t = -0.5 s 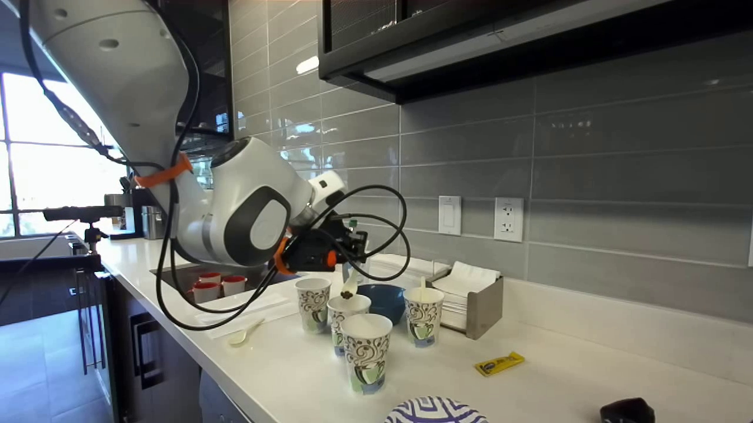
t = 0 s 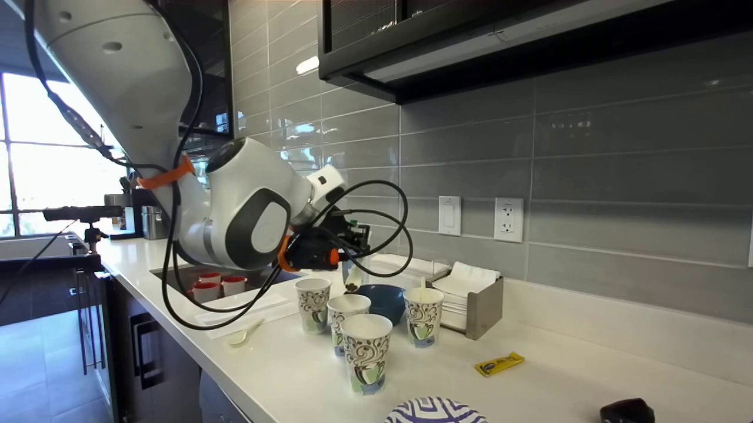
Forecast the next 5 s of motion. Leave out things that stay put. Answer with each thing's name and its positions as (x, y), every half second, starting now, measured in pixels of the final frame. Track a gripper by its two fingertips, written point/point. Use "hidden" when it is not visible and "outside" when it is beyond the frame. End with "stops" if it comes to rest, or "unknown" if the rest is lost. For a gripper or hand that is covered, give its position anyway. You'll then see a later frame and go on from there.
cream plastic spoon: (355, 274) (356, 265) (358, 256) (361, 257) (364, 257) (364, 259) (364, 264) (361, 250) (322, 251) (284, 253) (254, 277)
gripper: (365, 250)/(360, 250) (366, 248)/(362, 248) (366, 241)/(362, 240) (369, 244)/(365, 244) (371, 246)/(367, 245) (372, 242)/(367, 241) (373, 250)/(368, 249) (369, 235)/(365, 235) (339, 229)/(335, 230) (301, 236)/(297, 237) (275, 262)/(270, 262)

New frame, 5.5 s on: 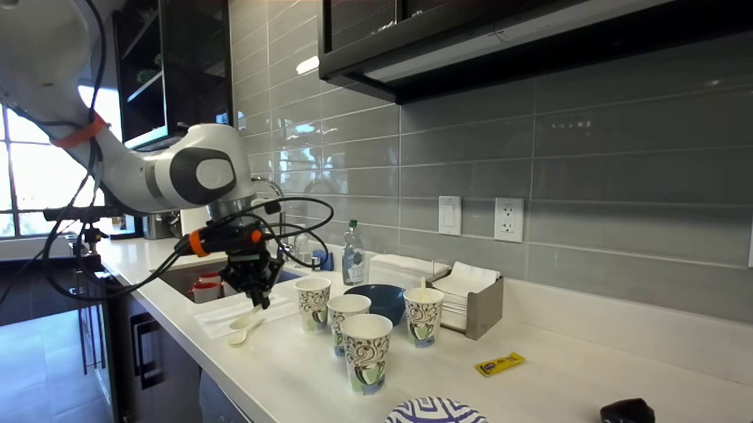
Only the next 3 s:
cream plastic spoon: (246, 320) (251, 330) (258, 337) (256, 343) (255, 350) (253, 357) (254, 361)
gripper: (265, 305)/(260, 305) (268, 322)/(263, 322) (274, 325)/(269, 325) (274, 328)/(269, 328) (270, 337)/(265, 337) (267, 345)/(261, 345) (279, 329)/(252, 331)

